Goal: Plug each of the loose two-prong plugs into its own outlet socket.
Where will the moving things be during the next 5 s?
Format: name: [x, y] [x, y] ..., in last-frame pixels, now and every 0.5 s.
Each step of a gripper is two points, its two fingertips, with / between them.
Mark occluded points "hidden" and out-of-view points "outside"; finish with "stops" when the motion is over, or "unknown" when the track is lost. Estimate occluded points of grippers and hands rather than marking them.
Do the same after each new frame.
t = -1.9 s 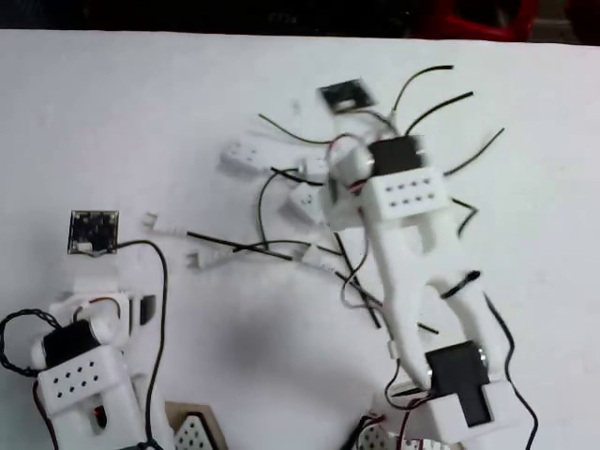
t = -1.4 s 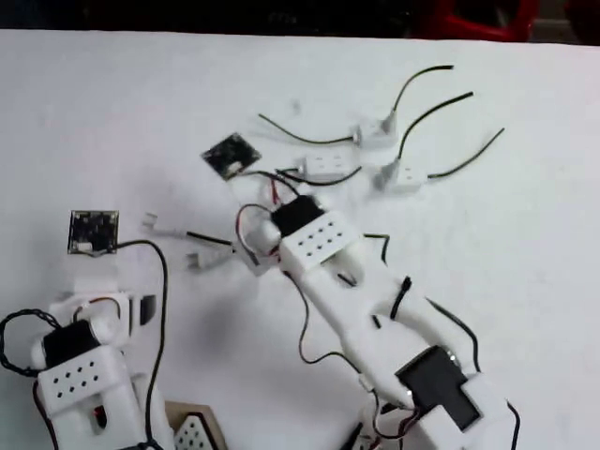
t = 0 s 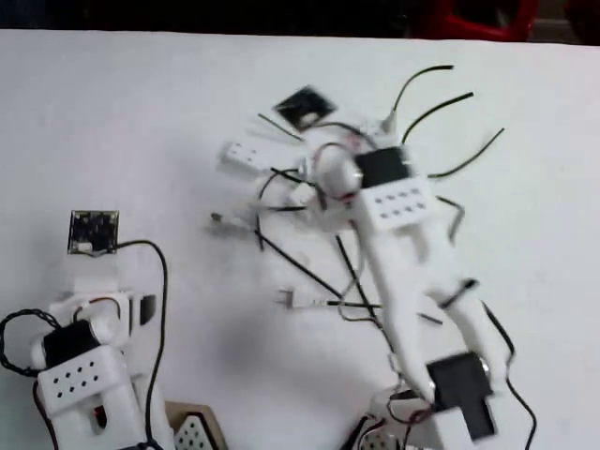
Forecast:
white two-prong plug: [249, 210] [326, 239] hidden [354, 238] [351, 247] [360, 257] [362, 257] [362, 257] [365, 258] stops
right gripper: [331, 212]/[338, 207] [373, 211]/[381, 207] [364, 206]/[372, 203] [339, 210]/[348, 206] [338, 230]/[347, 226] [346, 247]/[361, 242] [351, 251]/[370, 246] [352, 252]/[374, 247] [357, 252]/[376, 247] stops

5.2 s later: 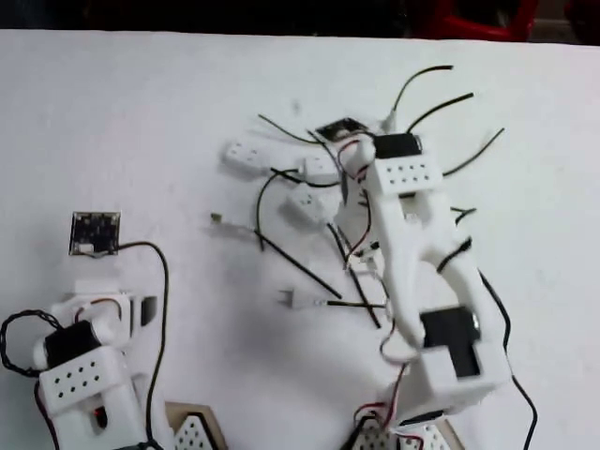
white outlet socket: [246, 157] [246, 157] [246, 157] [246, 157] hidden hidden hidden [246, 157] [248, 159] [248, 160] [248, 168]
white two-prong plug: [366, 253] [298, 247] [274, 257] [260, 262] hidden hidden hidden [231, 165] [233, 168] [233, 169] [233, 176]
left gripper: [151, 301]/[147, 318] [136, 248]/[166, 251] [174, 217]/[219, 228] [202, 200]/[249, 215] [217, 203]/[245, 214] [231, 205]/[240, 214] [231, 182]/[236, 192] [231, 159]/[232, 171] [235, 163]/[236, 174] [235, 164]/[236, 175] [235, 170]/[236, 183]
right gripper: [360, 249]/[373, 245] [285, 250]/[302, 240] [265, 263]/[283, 253] [269, 255]/[287, 249] [309, 219]/[328, 220] [350, 183]/[369, 190] [354, 180]/[375, 188] [359, 178]/[380, 187] [348, 184]/[368, 190] stops

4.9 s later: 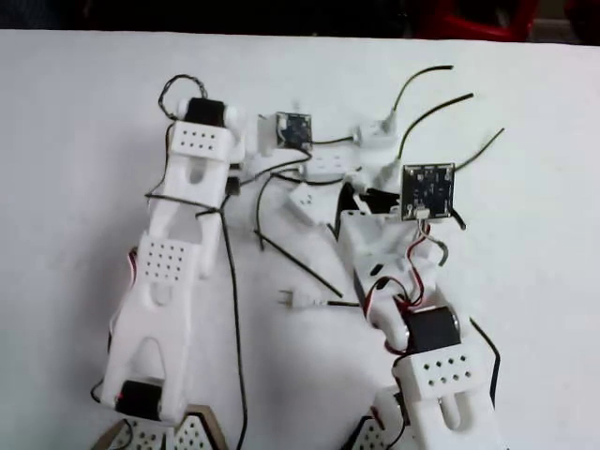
white outlet socket: [247, 168] [249, 171] [249, 172] [253, 176] [257, 156] [234, 182] [223, 242] [226, 256] [230, 269] [232, 278] hidden
white outlet socket: [324, 166] [326, 166] [325, 166] [327, 164] [324, 156] [316, 160] [311, 172] [313, 171] stops
white two-prong plug: [232, 175] [233, 177] [235, 175] [238, 179] [237, 167] [216, 188] [204, 246] hidden hidden hidden hidden
left gripper: [234, 170]/[235, 183] [236, 172]/[237, 185] [239, 169]/[240, 181] [242, 173]/[242, 184] [245, 158]/[246, 170] [222, 179]/[224, 192] [214, 242]/[218, 256] [193, 261]/[194, 276] [171, 280]/[170, 296] [157, 292]/[154, 309] [153, 294]/[150, 312]
right gripper: [346, 184]/[367, 190] [346, 184]/[367, 190] [346, 184]/[367, 190] [346, 184]/[367, 190] [346, 184]/[367, 190] [346, 184]/[367, 190] [346, 184]/[367, 190] [313, 211]/[336, 209] [281, 239]/[305, 227] [257, 260]/[281, 242] [244, 271]/[269, 251]

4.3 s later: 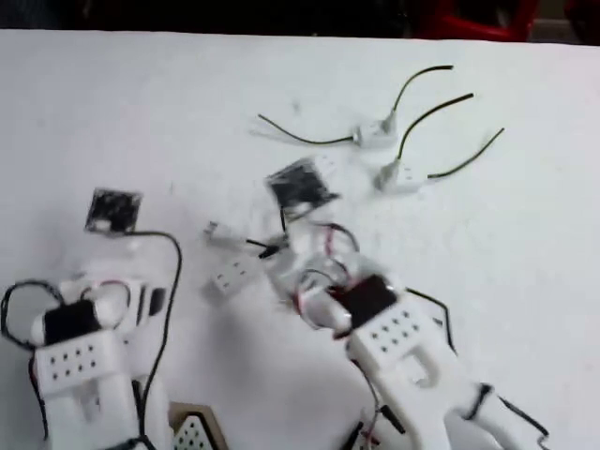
white outlet socket: [232, 278] hidden hidden hidden hidden hidden hidden hidden hidden hidden [354, 143]
white socket with inserted plug: [377, 134] [377, 134] [377, 134] [377, 134] [377, 134] [377, 134] [377, 134] [377, 134] [377, 134] [375, 126] [373, 112]
white socket with inserted plug: [403, 176] [403, 176] [403, 176] [403, 176] [403, 176] [403, 176] [403, 176] [403, 176] [403, 176] [401, 164] [400, 153]
left gripper: [158, 292]/[156, 307] [154, 293]/[152, 311] [150, 295]/[148, 314] [146, 296]/[144, 317] stops
right gripper: [262, 255]/[286, 238] [249, 266]/[274, 247] [237, 278]/[262, 256] [225, 289]/[249, 265] [230, 287]/[251, 265] [229, 289]/[247, 269] [229, 290]/[246, 272] [271, 245]/[290, 231] [322, 188]/[345, 181] [334, 157]/[357, 156] [351, 143]/[372, 146]

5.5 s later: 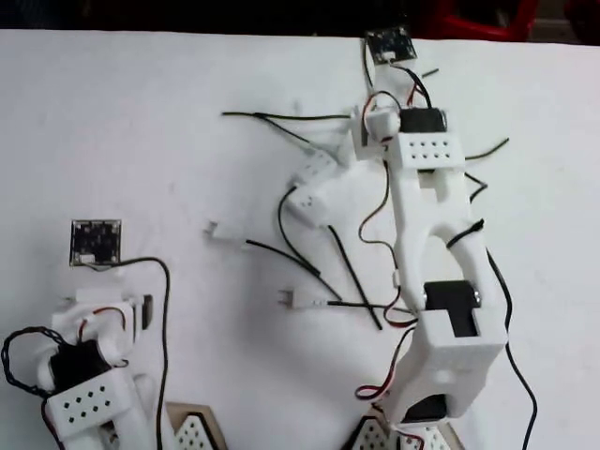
white outlet socket: [315, 171] hidden hidden hidden hidden hidden hidden hidden hidden [276, 251] [276, 251]
white outlet socket: [308, 207] [308, 207] [308, 207] [308, 207] [310, 208] [316, 211] hidden [320, 213] [320, 213] hidden [320, 213]
right gripper: [353, 145]/[380, 145] [315, 168]/[345, 165] [294, 180]/[325, 177] [298, 176]/[328, 179] [301, 172]/[328, 179] [301, 170]/[325, 178] [280, 188]/[304, 189] [264, 225]/[287, 223] [260, 254]/[287, 248] [295, 239]/[323, 233] [326, 270]/[351, 262]

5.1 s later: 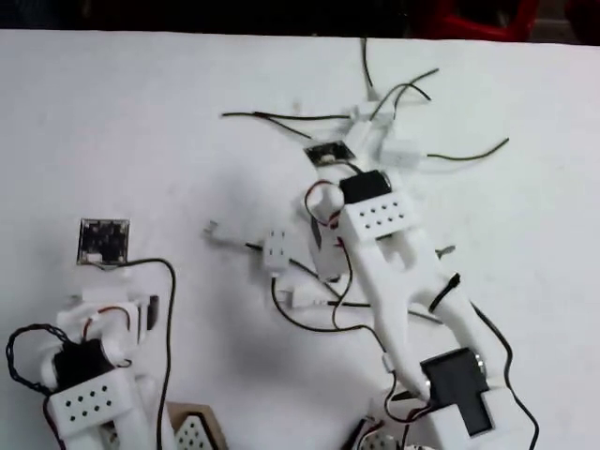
white two-prong plug: [304, 299] [304, 299] [304, 299] [306, 300] [310, 305] [315, 309] [320, 313] [360, 316] [391, 280] [399, 250] [397, 238]
right gripper: [331, 279]/[356, 271] [352, 305]/[377, 298] [372, 324]/[396, 319] [391, 317]/[406, 315] [378, 292]/[400, 290] [365, 267]/[394, 266] [382, 271]/[396, 267] [394, 250]/[403, 249] [400, 221]/[409, 220] [394, 207]/[404, 206] [392, 220]/[404, 220]

